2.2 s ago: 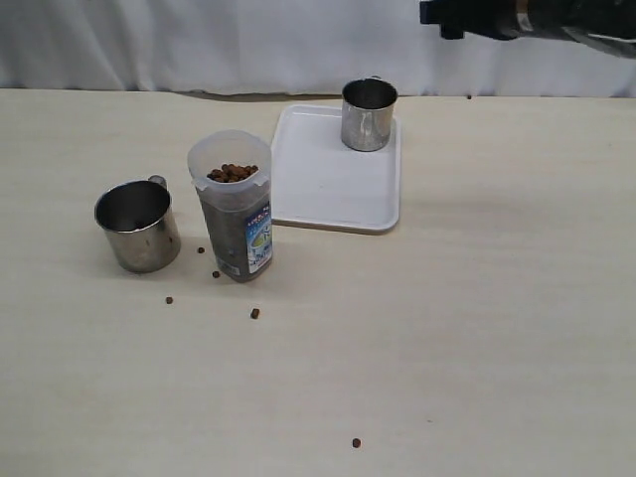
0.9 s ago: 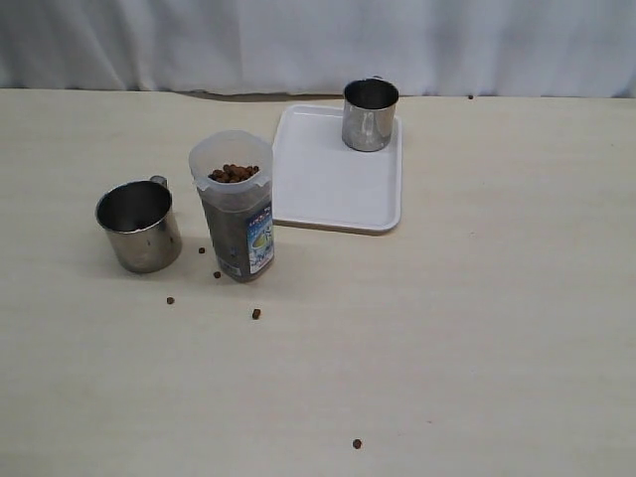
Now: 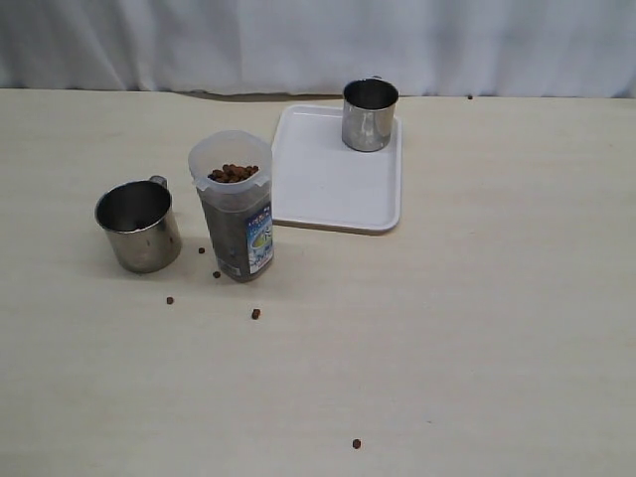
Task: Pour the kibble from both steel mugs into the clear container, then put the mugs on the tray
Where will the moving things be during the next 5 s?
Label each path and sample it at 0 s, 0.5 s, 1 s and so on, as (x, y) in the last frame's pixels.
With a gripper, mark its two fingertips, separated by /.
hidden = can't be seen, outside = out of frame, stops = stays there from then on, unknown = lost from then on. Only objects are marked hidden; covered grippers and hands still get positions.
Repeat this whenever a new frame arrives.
robot's left gripper: outside outside outside outside outside (69, 291)/(69, 291) (85, 265)/(103, 276) (96, 226)/(141, 257) (121, 207)/(162, 237) (125, 182)/(165, 209) (135, 194)/(173, 220)

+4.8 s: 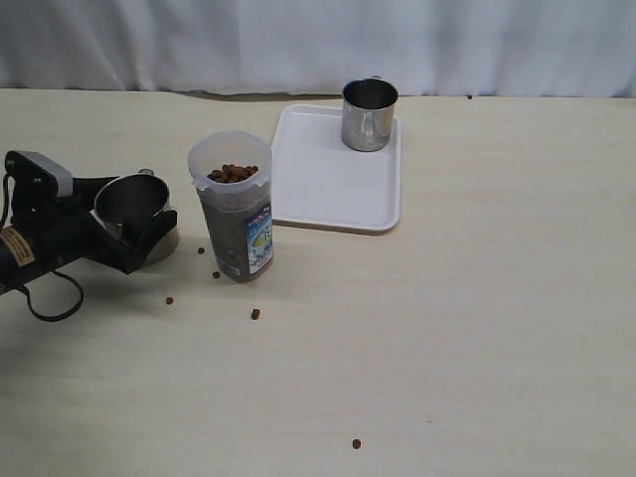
steel mug: (136, 220) (128, 213) (140, 192) (183, 147) (226, 102) (263, 106) (285, 113) (300, 119) (304, 125) (313, 132) (313, 138)
robot's left gripper: (132, 185)/(171, 212) (137, 195)/(171, 218) (104, 151)/(139, 171) (163, 59)/(187, 84) (240, 84)/(254, 110) (278, 91)/(291, 118) (301, 95)/(316, 122) (312, 102)/(330, 130) (312, 104)/(331, 131) (325, 109)/(344, 137) (324, 108)/(347, 138)

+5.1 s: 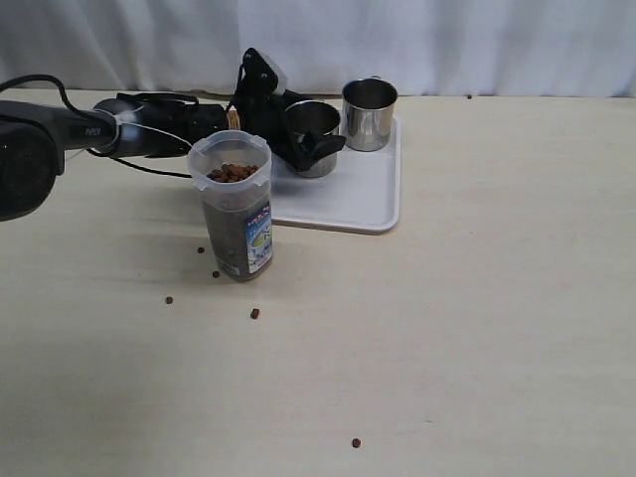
robot's left gripper: (324, 108)/(347, 138) (321, 98)/(340, 128) (290, 63)/(307, 91) outside outside outside outside outside outside outside outside

